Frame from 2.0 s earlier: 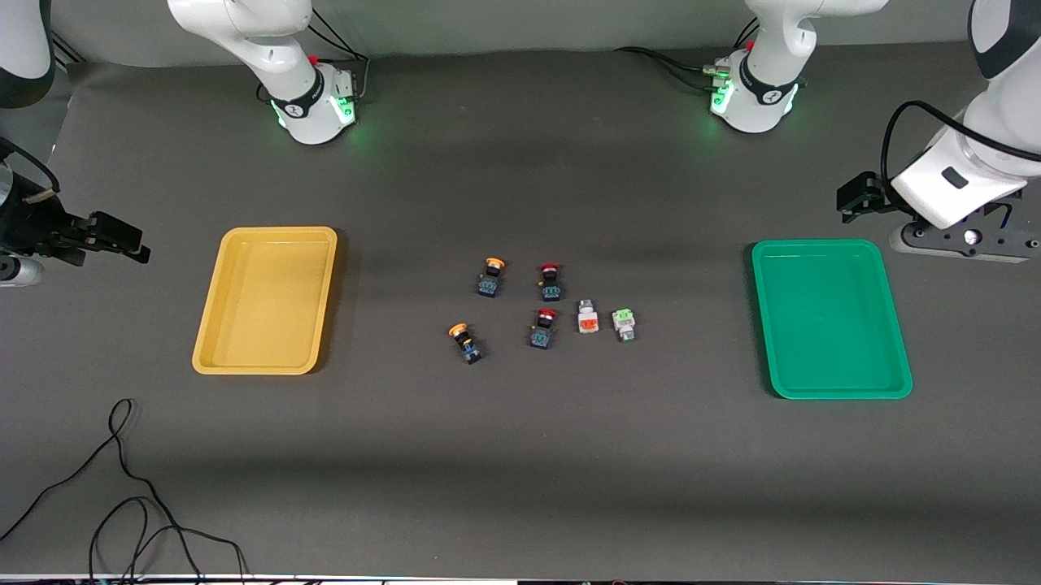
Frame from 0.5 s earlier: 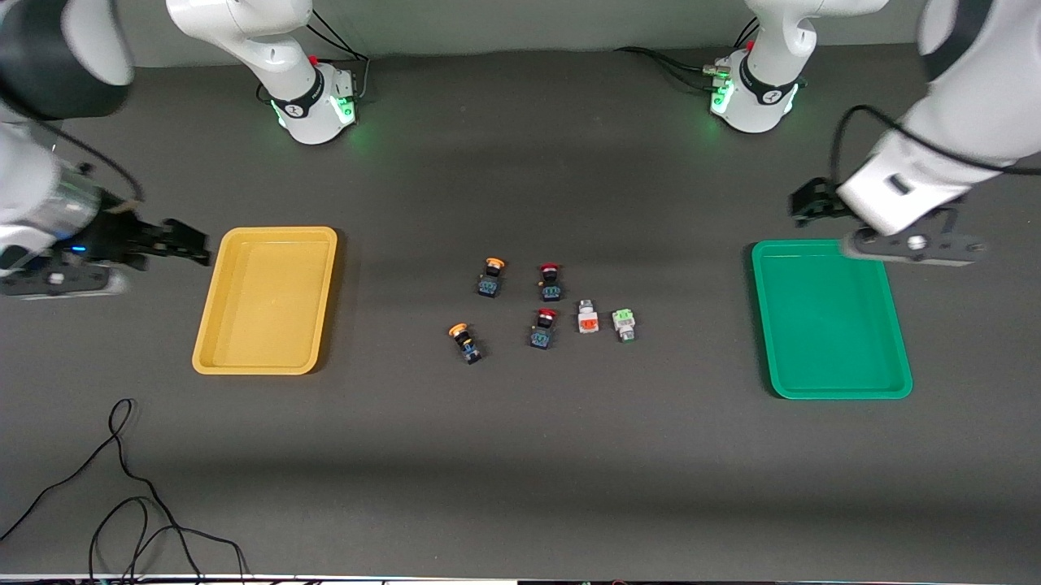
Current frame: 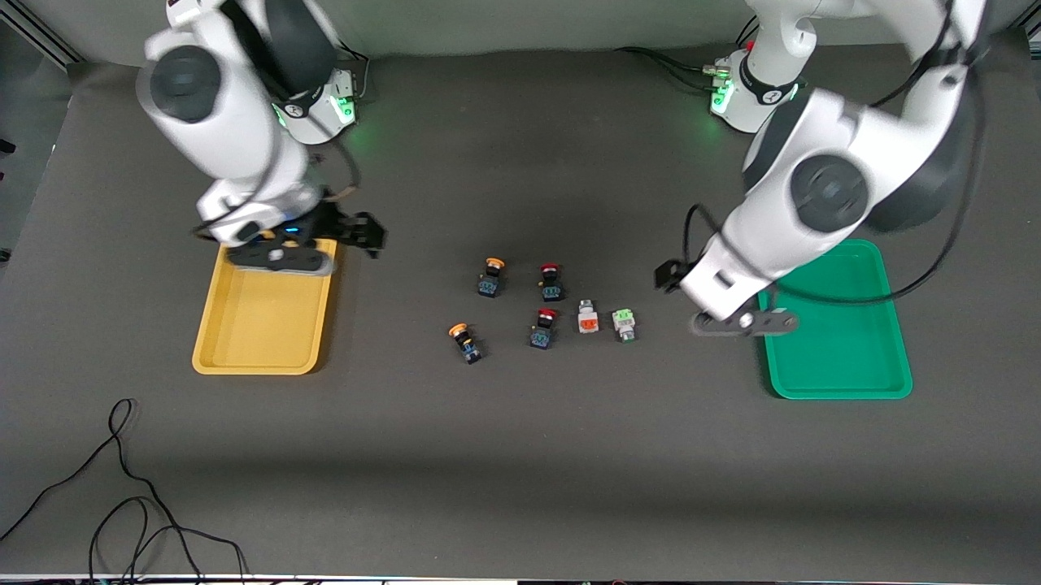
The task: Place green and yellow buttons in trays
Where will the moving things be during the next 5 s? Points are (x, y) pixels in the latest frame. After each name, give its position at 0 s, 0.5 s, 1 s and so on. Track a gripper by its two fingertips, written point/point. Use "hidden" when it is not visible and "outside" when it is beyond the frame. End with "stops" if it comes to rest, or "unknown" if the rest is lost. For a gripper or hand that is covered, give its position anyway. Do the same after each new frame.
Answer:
yellow-capped black button: (490, 276) (490, 276) (490, 276) (491, 276) (492, 275) (494, 275) (494, 274) (494, 266) (451, 254) (283, 289) (196, 288)
green and white button: (623, 323) (623, 323) hidden hidden hidden hidden hidden (875, 301) (888, 324) (870, 323) (862, 325)
robot's left gripper: (671, 286)/(728, 286) (629, 317)/(677, 313) (606, 318)/(649, 313) (608, 319)/(648, 314) (613, 319)/(634, 315) (628, 314)/(647, 310) (690, 266)/(714, 262) (856, 283)/(883, 285) (877, 312)/(899, 317) (860, 312)/(880, 315) (848, 314)/(867, 314)
robot's right gripper: (314, 250)/(369, 254) (433, 226)/(482, 239) (453, 218)/(499, 232) (457, 248)/(497, 259) (465, 279)/(504, 287) (467, 288)/(501, 295) (478, 292)/(495, 296) (472, 283)/(491, 288) (425, 272)/(448, 275) (275, 313)/(298, 310) (165, 311)/(187, 306)

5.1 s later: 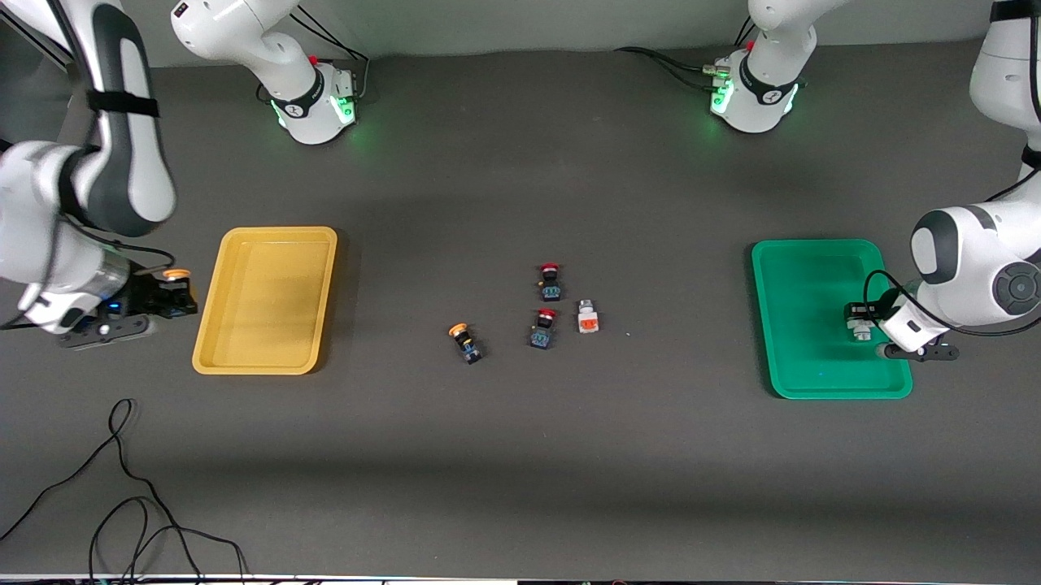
yellow-capped black button: (172, 288) (219, 292) (245, 301) (249, 304) (249, 304) hidden (249, 304) stops
yellow-capped black button: (465, 341) (465, 341) (465, 341) (465, 341) (465, 341) (465, 341) (465, 341) hidden hidden hidden (383, 326)
orange and white button: (587, 317) (587, 317) (587, 317) (587, 317) (587, 317) hidden hidden hidden (833, 286) (849, 304) (822, 318)
robot's left gripper: (849, 315)/(867, 316) (848, 302)/(895, 304) (751, 282)/(803, 276) (606, 317)/(650, 311) (576, 320)/(616, 313) (568, 321)/(604, 315) (573, 322)/(591, 318) (625, 298)/(646, 292) (777, 286)/(802, 284) (841, 312)/(864, 314) (806, 316)/(825, 318)
robot's right gripper: (172, 314)/(193, 310) (223, 310)/(241, 307) (233, 319)/(256, 315) (200, 342)/(243, 331) (215, 359)/(264, 348) (349, 359)/(396, 344) (435, 338)/(479, 323) (440, 355)/(483, 344) (447, 357)/(474, 350) (453, 353)/(468, 349) (380, 331)/(398, 328)

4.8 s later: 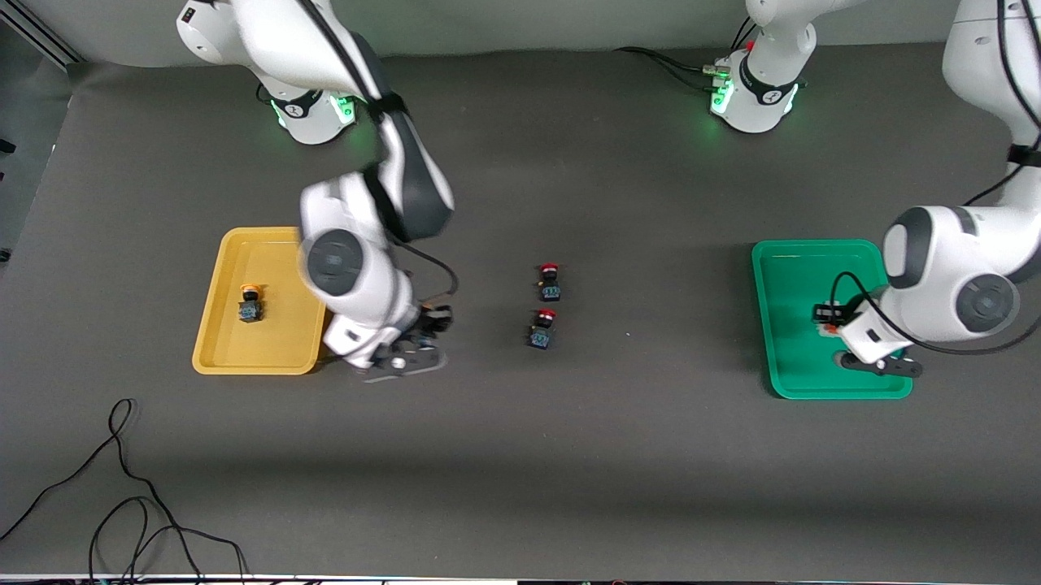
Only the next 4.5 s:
yellow-capped black button: (426, 327) (295, 324) (264, 313) (284, 302) stops
orange and white button: (830, 320) (808, 312) stops
robot's left gripper: (818, 319)/(839, 321) (795, 312)/(814, 314) (811, 303)/(857, 307) (884, 241)/(951, 244) (910, 226)/(985, 230) (906, 227)/(980, 232) (894, 223)/(968, 229) (888, 224)/(964, 230) (883, 229)/(957, 236) (871, 237)/(944, 246)
robot's right gripper: (415, 338)/(433, 335) (285, 332)/(303, 329) (251, 322)/(266, 320) (276, 310)/(295, 307) (261, 318)/(302, 311) (216, 312)/(265, 301) (182, 300)/(237, 288) (147, 282)/(206, 273) (101, 263)/(159, 258) (86, 254)/(145, 250)

